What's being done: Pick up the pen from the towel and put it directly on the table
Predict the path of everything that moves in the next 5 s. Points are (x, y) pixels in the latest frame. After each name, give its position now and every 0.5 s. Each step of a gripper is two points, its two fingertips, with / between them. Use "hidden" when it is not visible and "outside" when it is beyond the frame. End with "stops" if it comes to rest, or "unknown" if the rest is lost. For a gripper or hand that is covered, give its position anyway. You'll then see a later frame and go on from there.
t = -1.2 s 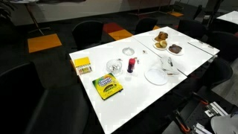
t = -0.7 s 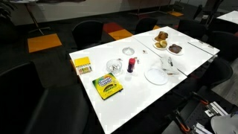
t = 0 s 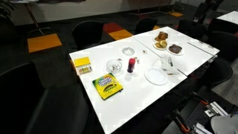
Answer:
gripper: (199, 23)/(194, 26) (198, 29)/(190, 31) (196, 34)/(186, 33) (196, 35)/(187, 33) (193, 41)/(183, 37) (186, 48)/(177, 45) (180, 54)/(171, 51) (180, 58)/(171, 55) (180, 60)/(171, 57) (176, 63)/(170, 61) (176, 64)/(170, 62)

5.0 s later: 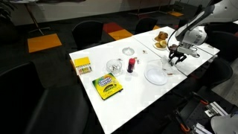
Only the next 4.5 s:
black and white pen: (170, 62) (170, 63) (170, 63) (170, 63) (170, 63) (169, 61) (165, 60) (160, 58) (158, 57) (154, 61)
white towel: (169, 65) (169, 65) (169, 65) (169, 65) (169, 65) (168, 65) (167, 64) (165, 64) (163, 63) (162, 63)
gripper: (176, 64)/(170, 62) (173, 64)/(171, 64) (173, 64)/(171, 63) (174, 64)/(171, 64) (173, 64)/(171, 64) (172, 62)/(170, 61) (168, 59)/(167, 59) (161, 58)/(160, 58) (160, 57)/(158, 57) (158, 59)/(155, 60)

